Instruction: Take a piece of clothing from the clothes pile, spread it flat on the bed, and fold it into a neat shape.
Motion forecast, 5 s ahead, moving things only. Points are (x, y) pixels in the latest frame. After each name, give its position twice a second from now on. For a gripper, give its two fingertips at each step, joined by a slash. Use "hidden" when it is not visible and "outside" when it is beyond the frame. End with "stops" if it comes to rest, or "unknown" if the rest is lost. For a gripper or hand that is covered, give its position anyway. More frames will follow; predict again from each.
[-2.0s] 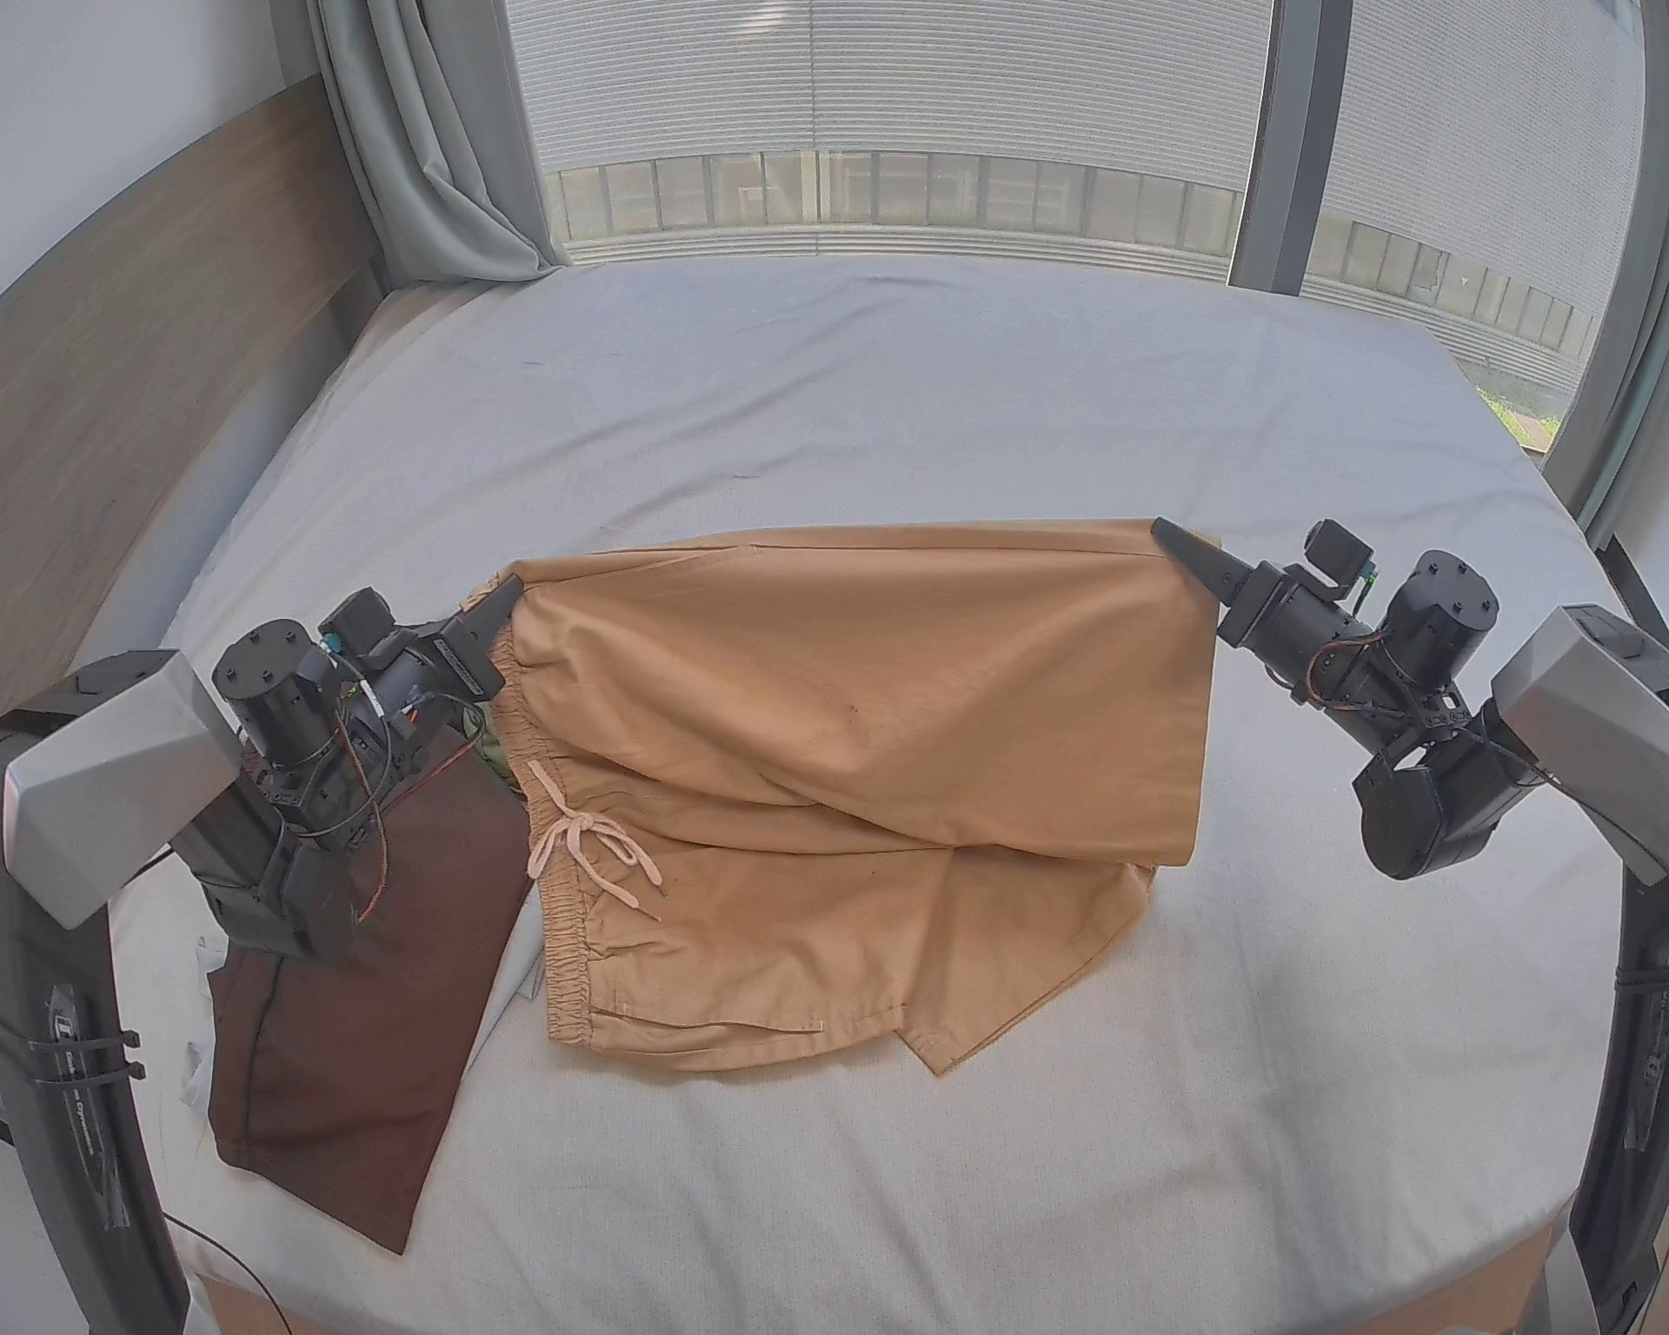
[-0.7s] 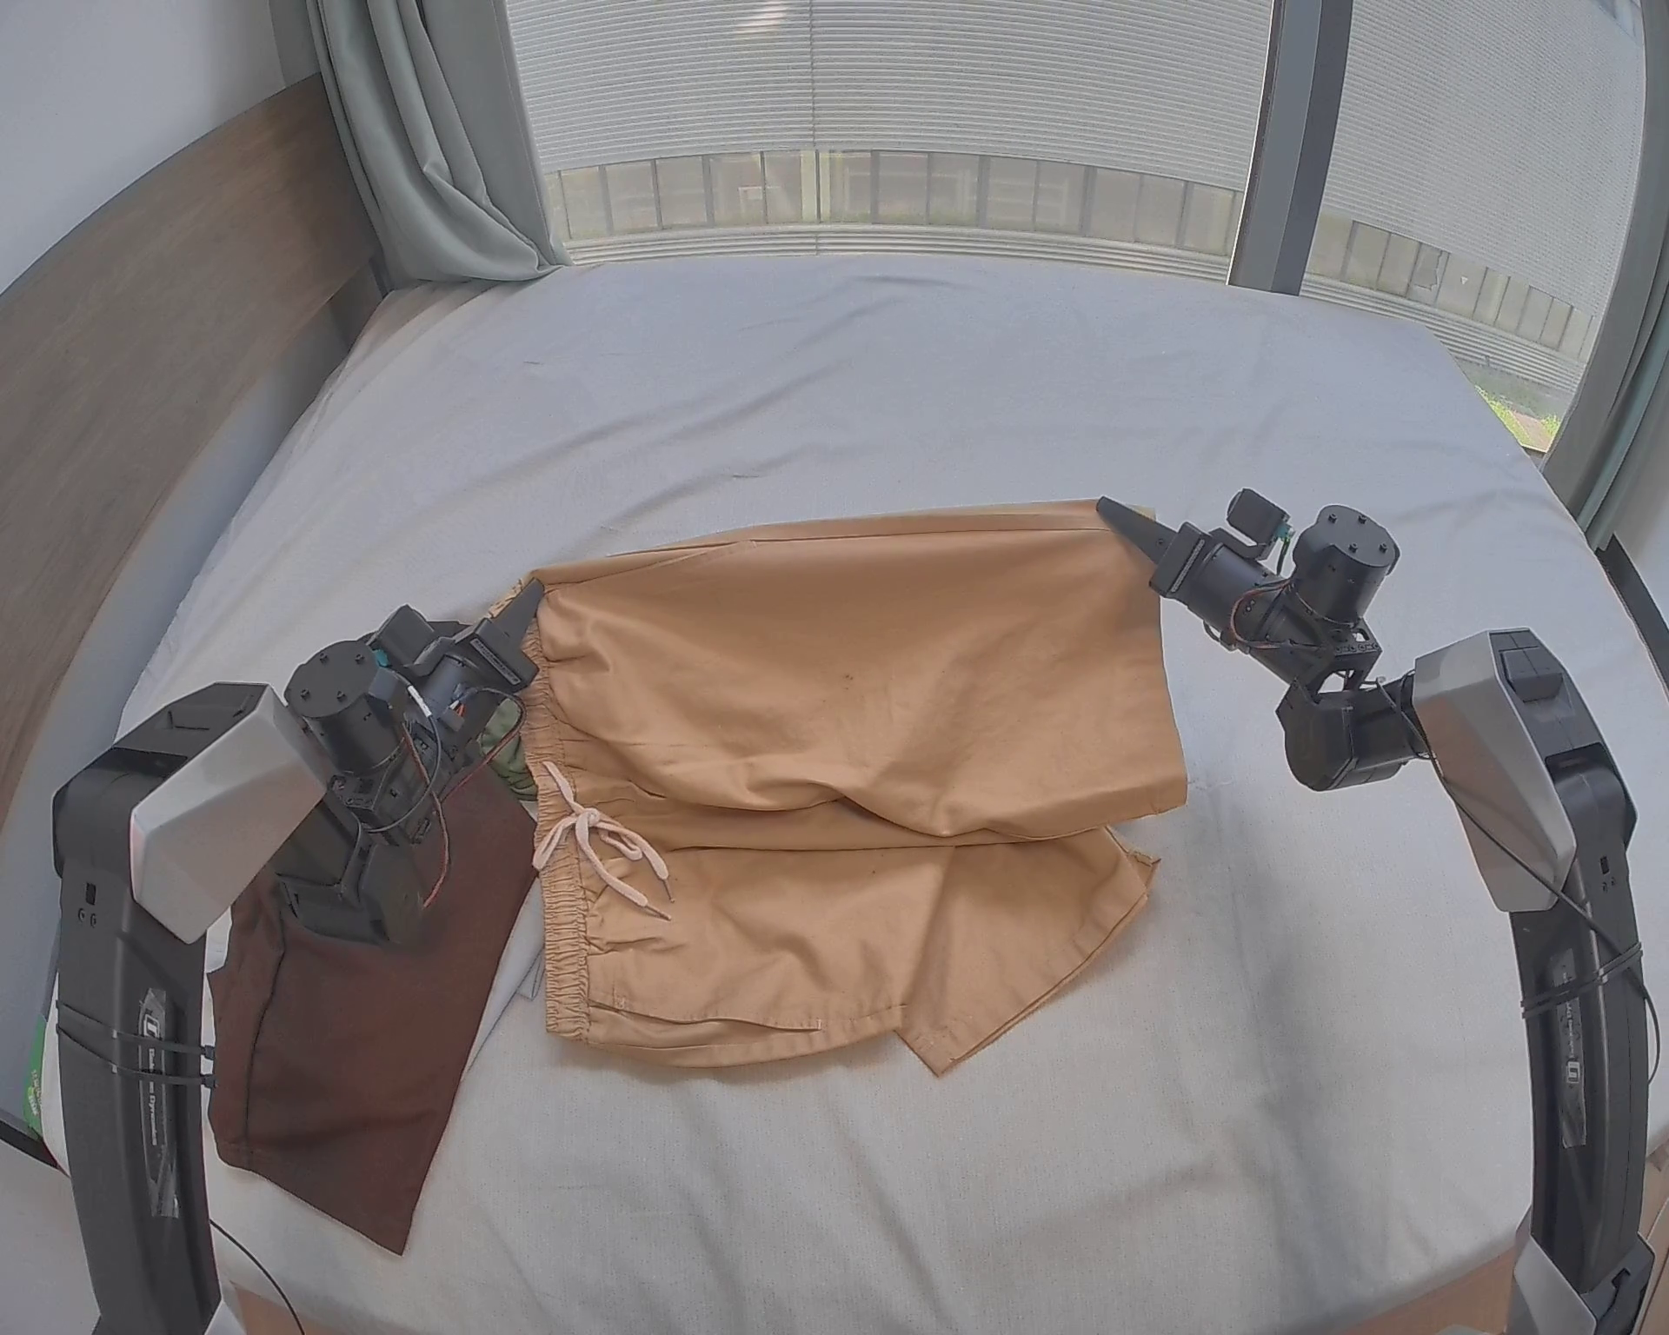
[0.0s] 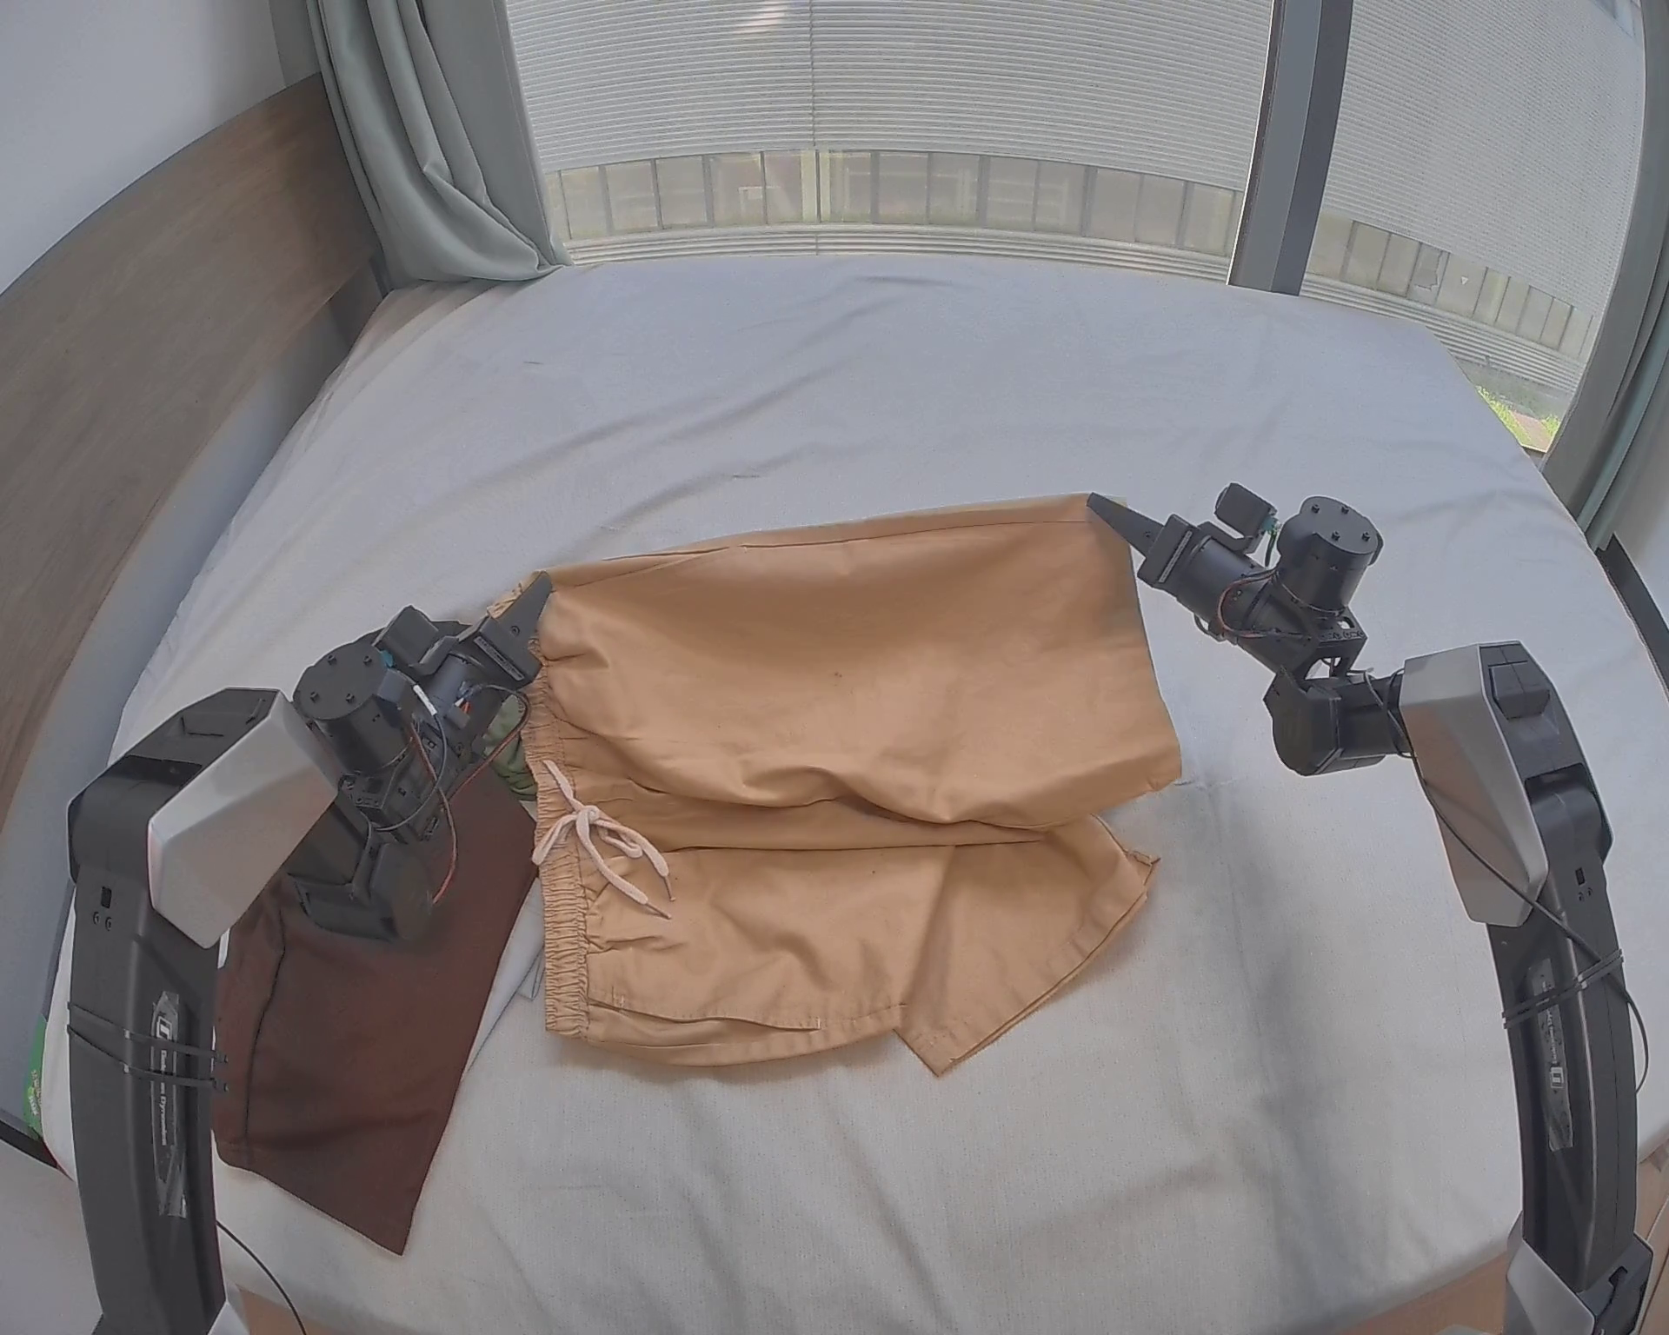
tan drawstring shorts: (832, 764) (811, 808) stops
robot's left gripper: (529, 595)/(545, 584) (526, 655)/(583, 612) (521, 728)/(583, 686) (489, 788)/(554, 760) (470, 795)/(532, 782) (480, 864)/(553, 884) (483, 910)/(559, 934) stops
robot's right gripper: (1097, 497)/(1104, 500) (1080, 535)/(1127, 555) (1092, 593)/(1142, 615) (1122, 611)/(1171, 633) (1163, 646)/(1206, 665) (1156, 703)/(1204, 718) (1151, 763)/(1203, 780) (1136, 813)/(1191, 832) (1110, 859)/(1168, 877) (1103, 869)/(1136, 880) (1144, 827)/(1147, 828)

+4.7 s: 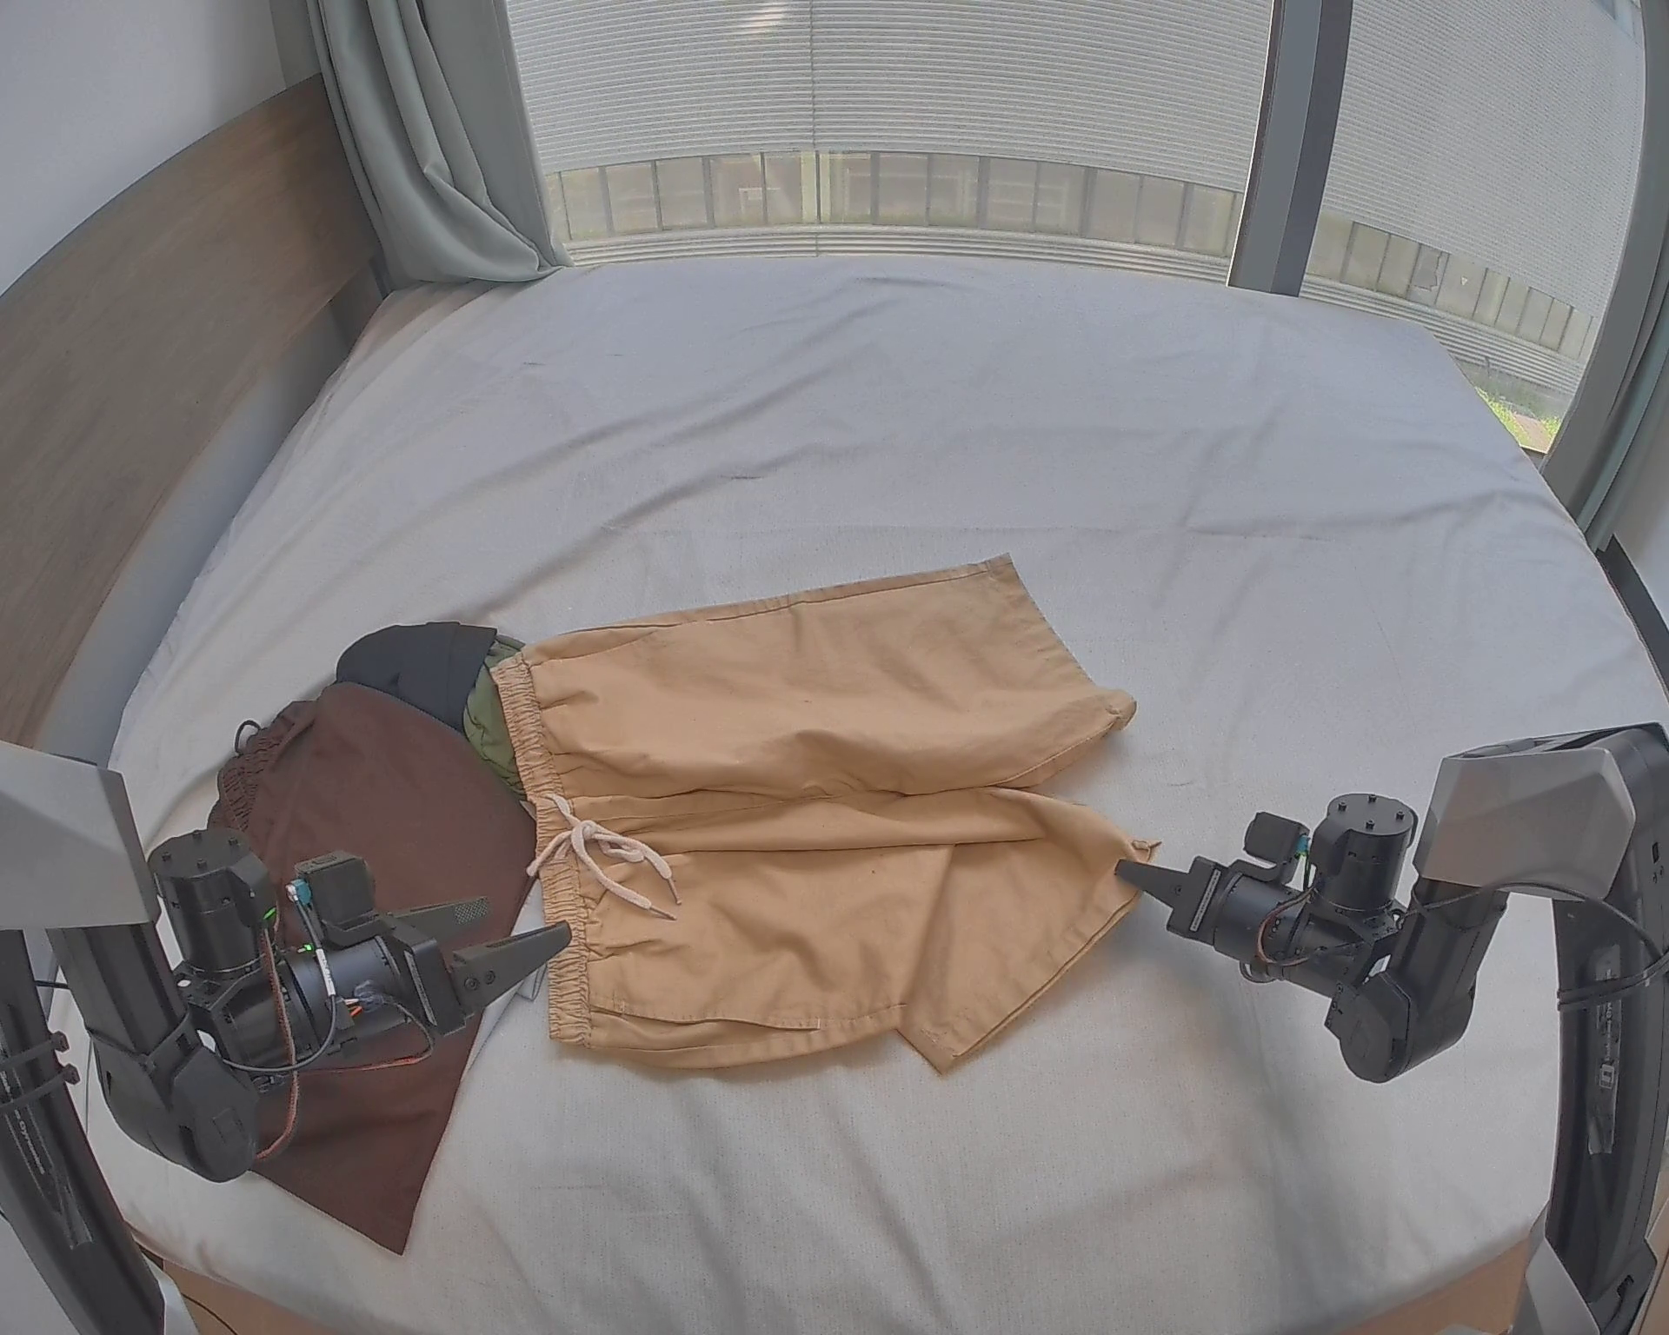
robot's left gripper: (490, 906)/(566, 934) (491, 906)/(567, 933) (490, 905)/(566, 932) (489, 904)/(564, 932) (443, 883)/(516, 917) (395, 896)/(473, 946) (396, 903)/(475, 958) (411, 921)/(489, 973) (417, 929)/(494, 978) stops
robot's right gripper: (1121, 862)/(1125, 863) (1156, 807)/(1159, 809) (1149, 789)/(1153, 791) (1122, 788)/(1181, 805) (1099, 819)/(1164, 820) (1083, 852)/(1151, 844) (1076, 889)/(1142, 878) (1044, 971)/(1112, 958) (1015, 1002)/(1081, 998) (1001, 992)/(1043, 998) (1037, 993)/(1040, 993)

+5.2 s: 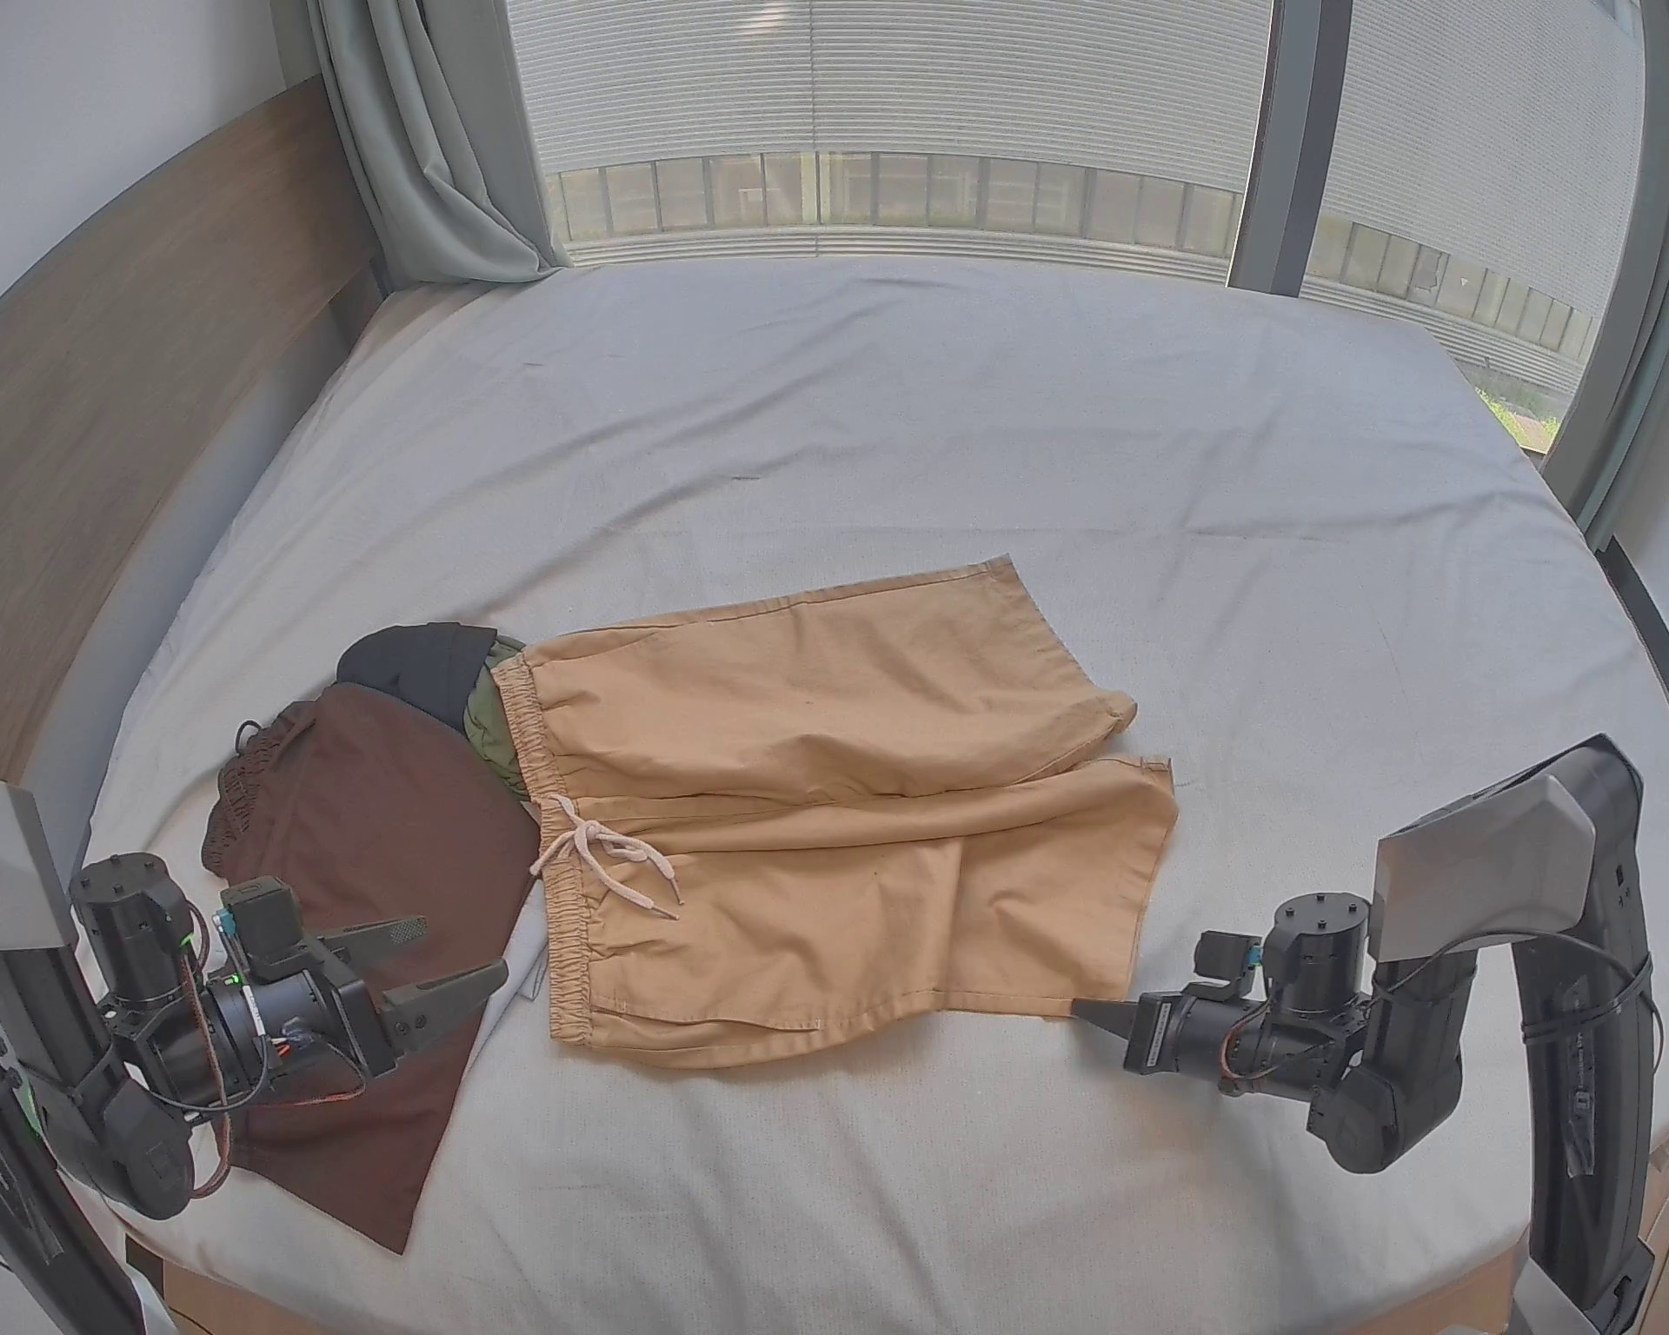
tan drawstring shorts: (832, 811) (837, 814) (837, 814) (837, 814) (837, 814) (837, 814) (840, 825) (842, 841) (842, 869) (842, 884) (842, 887)
robot's left gripper: (425, 926)/(501, 970) (469, 937)/(539, 966) (503, 980)/(570, 997) (541, 1012)/(610, 1021) (554, 1015)/(627, 1015) (576, 1010)/(638, 1006) (573, 997)/(579, 996) (547, 1018)/(552, 1017) (538, 1072)/(545, 1072) (523, 1081)/(565, 1086) (517, 1084)/(590, 1094)
robot's right gripper: (1076, 1000)/(1080, 1000) (1135, 978)/(1139, 978) (1135, 968)/(1140, 968) (1135, 963)/(1140, 963) (1137, 959)/(1141, 959) (1137, 958)/(1142, 958) (1154, 967)/(1158, 966) (1182, 1025)/(1186, 1023) (1190, 1064)/(1194, 1062) (1175, 1086)/(1215, 1066) (1157, 1088)/(1230, 1052)

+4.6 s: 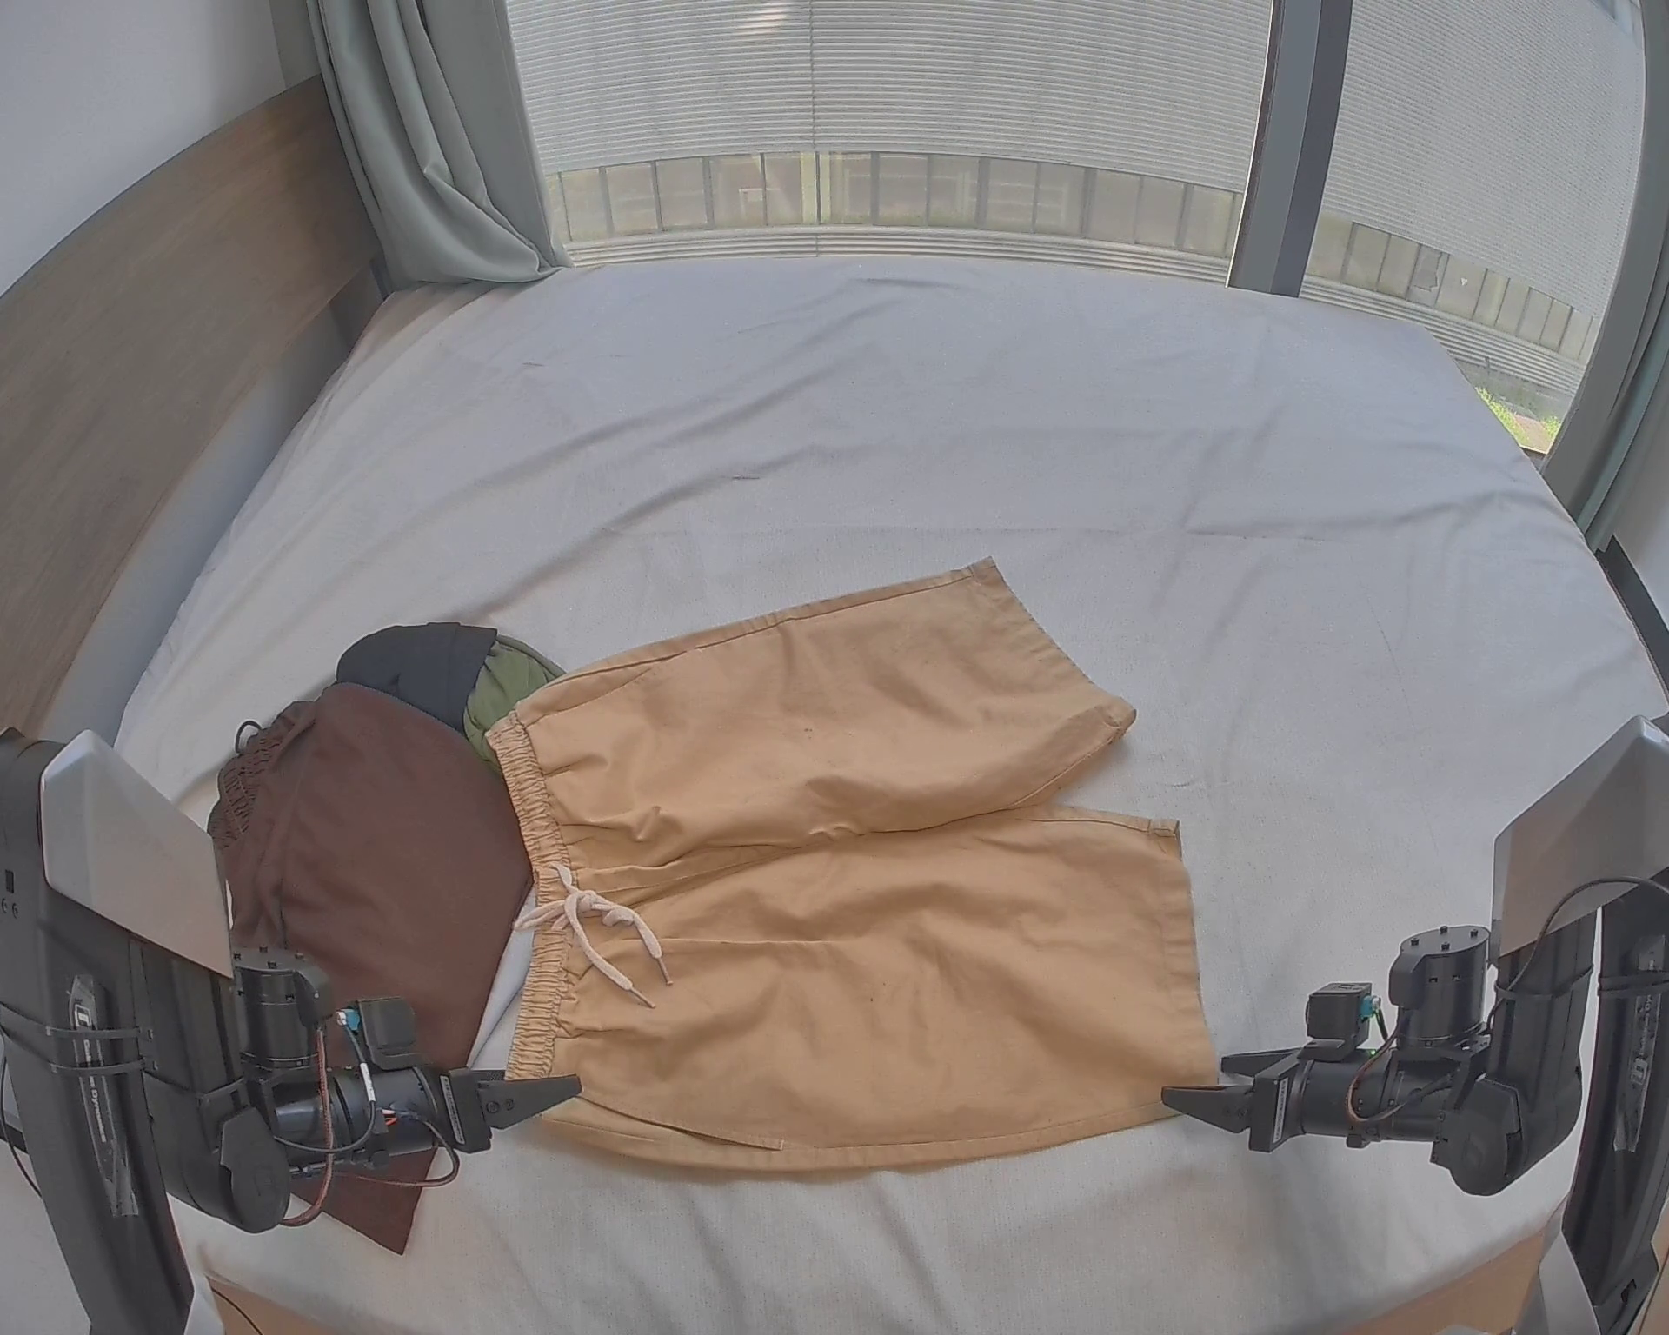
tan drawstring shorts: (842, 887) (842, 887) (842, 887) (842, 887) (842, 887) (845, 904) (845, 914) (841, 900) (837, 884) (833, 869) (830, 855)
robot's left gripper: (517, 1079)/(575, 1087) (518, 1082)/(591, 1093) (549, 1088)/(555, 1088) (549, 1085)/(555, 1086) (549, 1081)/(555, 1082) (545, 1116)/(551, 1117) (533, 1137)/(539, 1139) (539, 1102)/(545, 1104) (546, 1031)/(551, 1032) (545, 1010)/(550, 1011) (543, 973)/(548, 973)
robot's right gripper: (1166, 1090)/(1223, 1061) (1156, 1088)/(1230, 1051) (1147, 1098)/(1219, 1059) (1142, 1107)/(1212, 1068) (1175, 1097)/(1179, 1095) (1183, 1120)/(1187, 1117) (1189, 1141)/(1193, 1138) (1178, 1102)/(1181, 1099) (1182, 1011)/(1185, 1009) (1187, 982)/(1191, 980) (1201, 939)/(1204, 937)

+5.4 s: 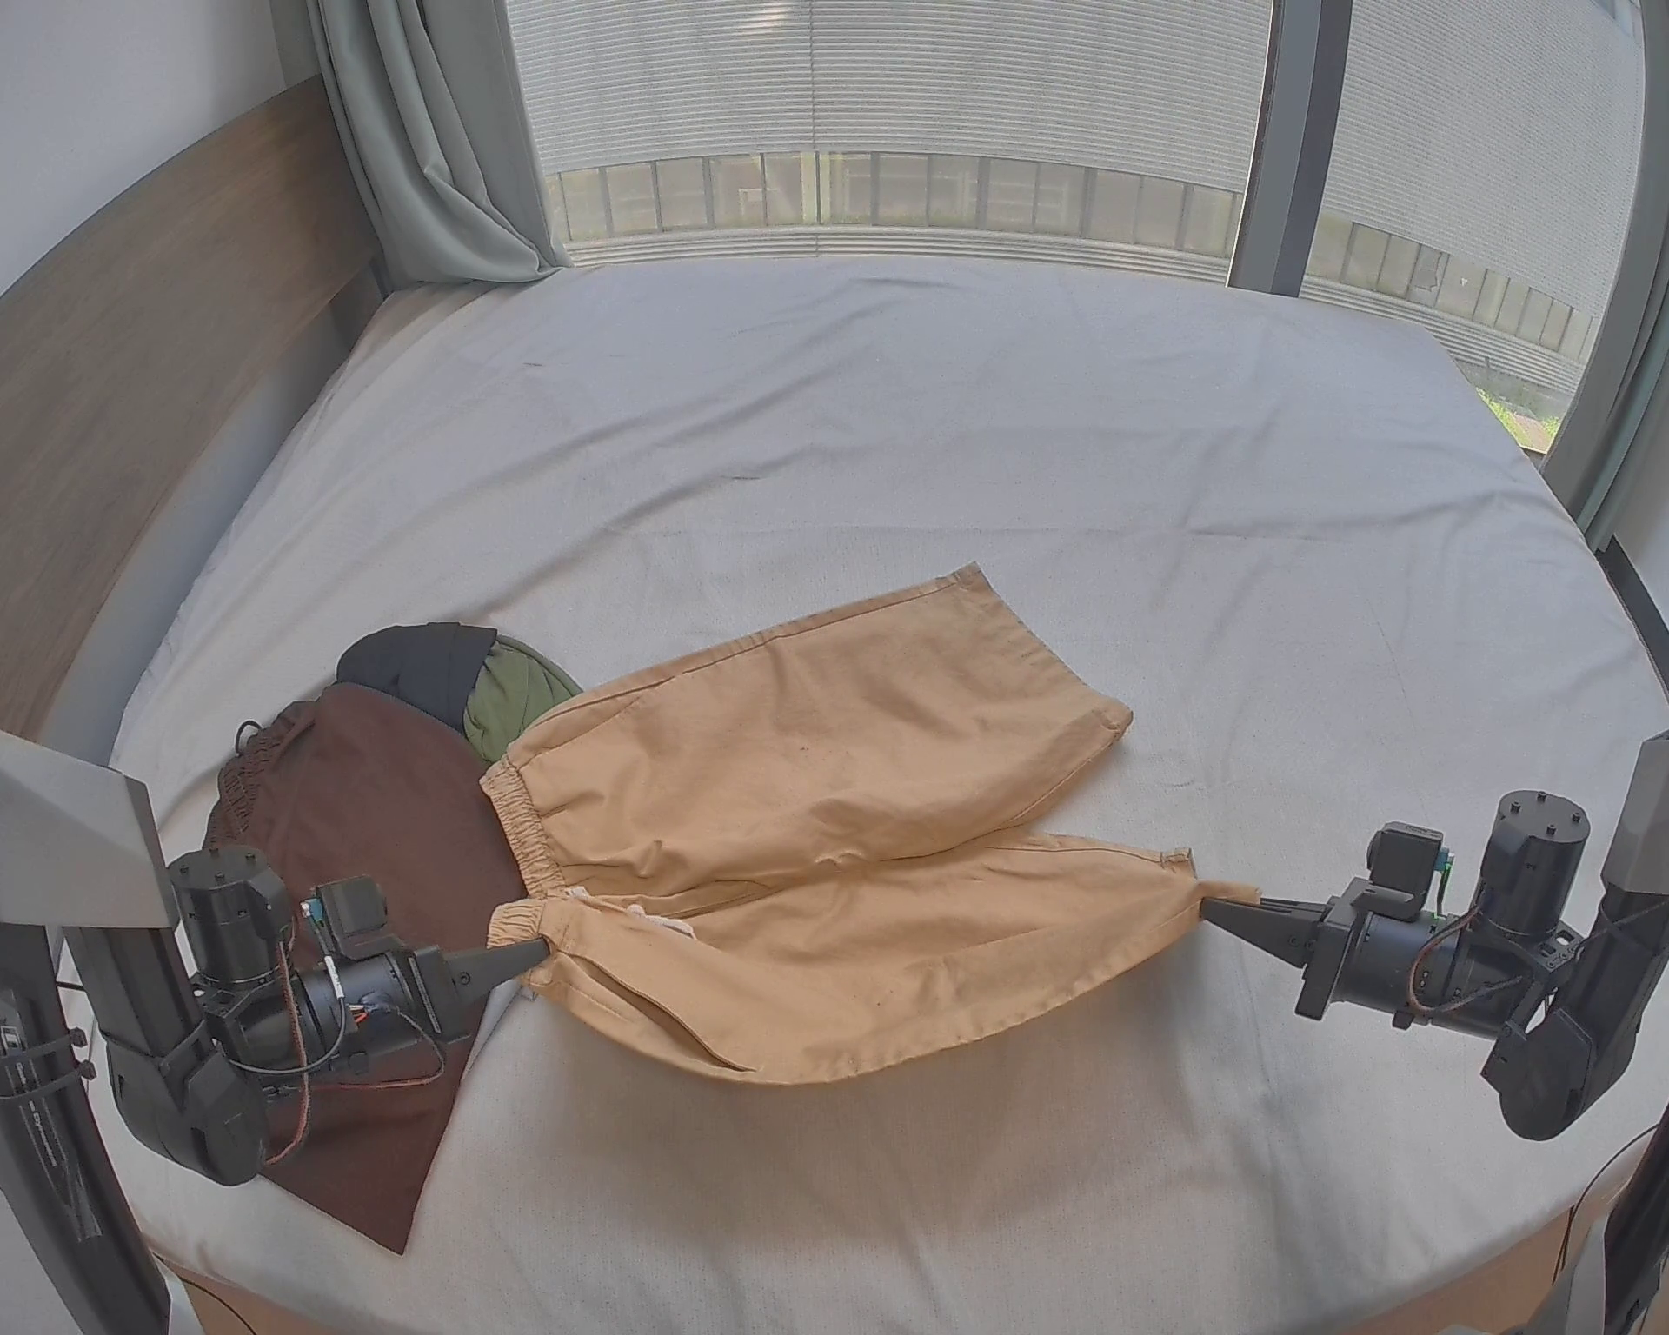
tan drawstring shorts: (827, 842) (825, 814) (826, 787) (836, 763) (843, 746) (834, 739) (826, 744) (821, 749) (812, 748) stops
robot's left gripper: (538, 950)/(543, 950) (532, 924)/(537, 923) (525, 890)/(530, 889) (513, 852)/(518, 850) (496, 812)/(501, 808) (487, 788)/(491, 784) (503, 793)/(508, 789) (511, 806)/(515, 802) (485, 821)/(537, 774) (478, 810)/(533, 759) (477, 801)/(533, 750)
robot's right gripper: (1206, 901)/(1209, 899) (1200, 835)/(1202, 833) (1197, 744)/(1199, 743) (1173, 629)/(1176, 629) (1129, 546)/(1132, 546) (1076, 521)/(1079, 522) (1047, 540)/(1051, 541) (1041, 561)/(1045, 562) (1016, 548)/(1067, 560) (1012, 565)/(1076, 584) (1026, 633)/(1088, 657)

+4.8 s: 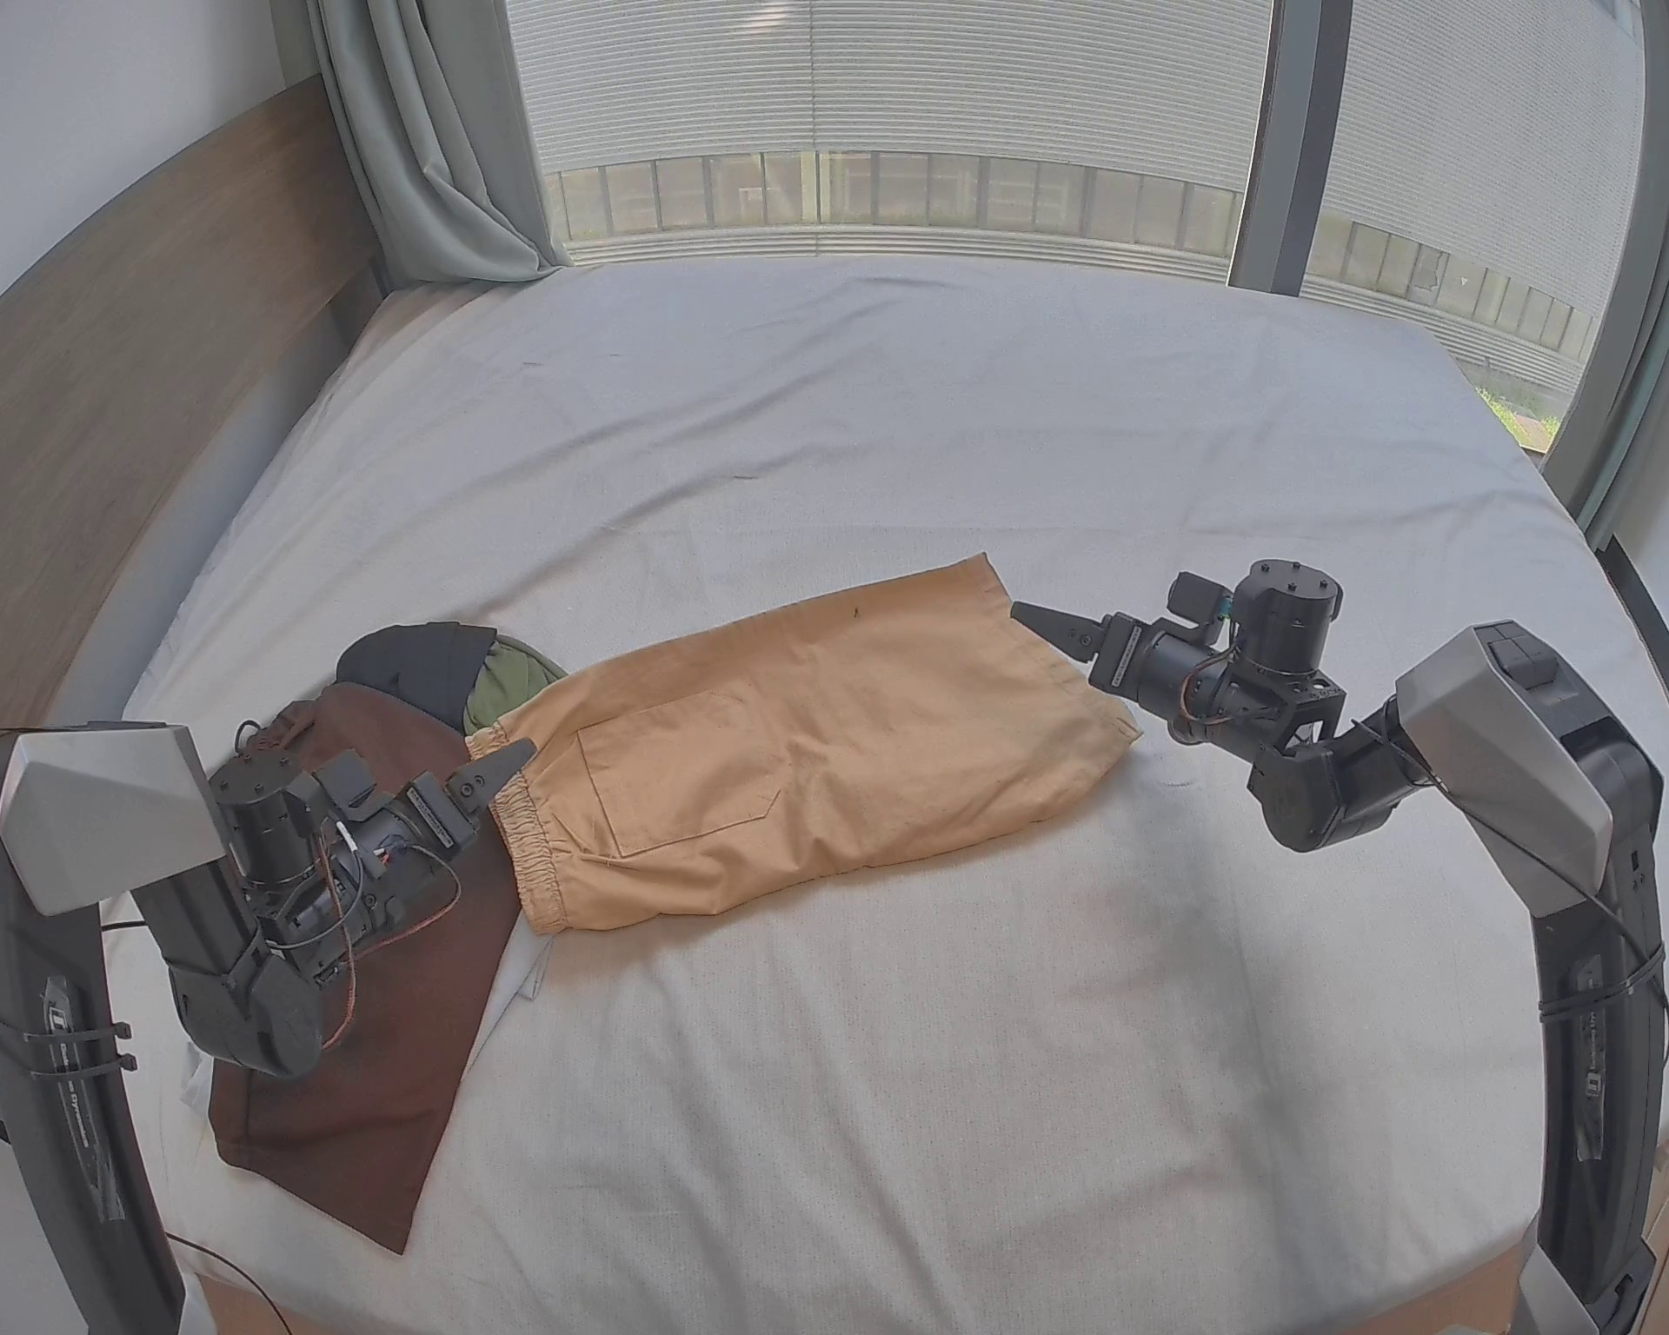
tan drawstring shorts: (806, 746) (806, 746) (806, 746) (806, 746) (806, 746) (806, 746) (806, 746) (808, 748) (825, 763) (860, 804) (902, 853)
robot's left gripper: (476, 802)/(532, 752) (476, 793)/(531, 743) (470, 775)/(525, 725) (466, 759)/(520, 708) (466, 759)/(520, 708) (466, 758)/(520, 707) (467, 758)/(521, 707) (481, 760)/(537, 710) (492, 760)/(549, 711) (497, 761)/(557, 718) (507, 778)/(567, 740)
robot's right gripper: (1020, 606)/(1082, 628) (1028, 688)/(1090, 713) (1018, 753)/(1083, 776) (987, 798)/(1054, 818) (951, 809)/(1021, 827) (919, 780)/(989, 804) (912, 780)/(982, 804) (948, 804)/(953, 805) (972, 827)/(977, 829) (1006, 871)/(1011, 872) (1063, 927)/(1067, 927)

